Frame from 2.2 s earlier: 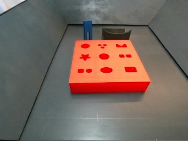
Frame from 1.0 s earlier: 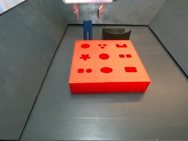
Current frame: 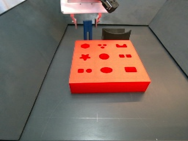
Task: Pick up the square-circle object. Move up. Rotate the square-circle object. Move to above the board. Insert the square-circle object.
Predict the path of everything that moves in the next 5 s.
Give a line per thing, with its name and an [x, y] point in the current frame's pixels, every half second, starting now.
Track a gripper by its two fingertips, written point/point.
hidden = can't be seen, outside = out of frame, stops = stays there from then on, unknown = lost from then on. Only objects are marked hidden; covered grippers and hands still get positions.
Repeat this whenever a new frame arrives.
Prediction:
blue square-circle peg: [88, 31] [88, 31] [88, 31] [87, 31] [87, 31] [86, 23] [85, 14] [84, 5] [82, 0] stops
gripper: [95, 28]/[78, 29] [95, 28]/[78, 29] [96, 29]/[79, 29] [91, 28]/[84, 29] [91, 28]/[83, 29] [92, 25]/[85, 25] [91, 13]/[83, 14] outside outside outside outside

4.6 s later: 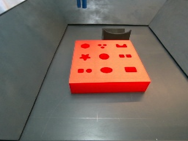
blue square-circle peg: [81, 0] [81, 0] [81, 0] [81, 0] [81, 0] [81, 0] [81, 0] [81, 0] [81, 0] [81, 2] [81, 14]
gripper: outside outside outside outside outside outside outside outside outside outside [77, 12]/[86, 12]

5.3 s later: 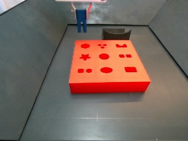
blue square-circle peg: [82, 21] [82, 30] [83, 32] stops
gripper: [78, 19]/[87, 19] [79, 30]/[87, 30] [76, 31]/[91, 31] [74, 23]/[92, 23] [72, 16]/[92, 15] [73, 17]/[91, 14] [75, 18]/[89, 13] [77, 19]/[86, 12] [81, 19]/[83, 12] [84, 19]/[80, 12] [87, 18]/[77, 13]

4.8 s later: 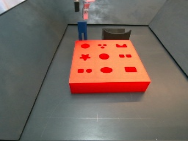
blue square-circle peg: [83, 32] [83, 32] [83, 32] [83, 32] [83, 32] [83, 31] [83, 25] [84, 13] [85, 2] hidden hidden
gripper: [86, 19]/[78, 13] [89, 18]/[75, 13] [91, 17]/[73, 14] [92, 16]/[72, 15] [91, 22]/[72, 21] [91, 32]/[73, 32] [88, 27]/[80, 27] [89, 14]/[81, 14] outside outside outside

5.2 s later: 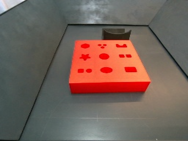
blue square-circle peg: hidden hidden [93, 0] [90, 11] [86, 30] [85, 47] [86, 54] [88, 55] [88, 55] [86, 55] [85, 57]
gripper: outside outside outside [97, 13]/[81, 13] [94, 35]/[79, 36] [94, 50]/[80, 51] [93, 57]/[80, 58] [94, 57]/[81, 58] [96, 58]/[83, 58] [95, 58]/[82, 58] [91, 59]/[78, 59]

